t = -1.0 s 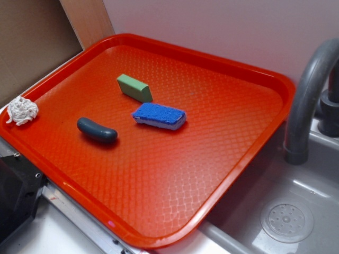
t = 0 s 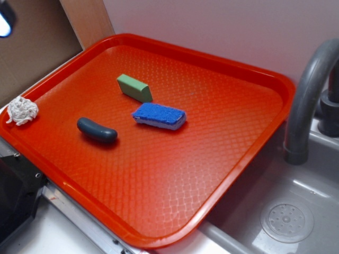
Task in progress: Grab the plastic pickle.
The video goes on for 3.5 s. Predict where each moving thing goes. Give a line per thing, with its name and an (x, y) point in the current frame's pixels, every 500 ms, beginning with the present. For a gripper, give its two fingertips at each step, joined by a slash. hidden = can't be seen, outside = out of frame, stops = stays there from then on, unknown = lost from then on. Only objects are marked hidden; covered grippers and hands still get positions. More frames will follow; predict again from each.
dark green plastic pickle: (97, 131) (97, 131) (97, 131) (97, 131) (94, 129) (77, 115) (36, 63) hidden
robot's right gripper: (13, 27)/outside (84, 57)/(56, 88) (107, 99)/(75, 127) (117, 120)/(88, 146) (118, 126)/(97, 146) (98, 110)/(82, 127) (48, 59)/(45, 77) outside

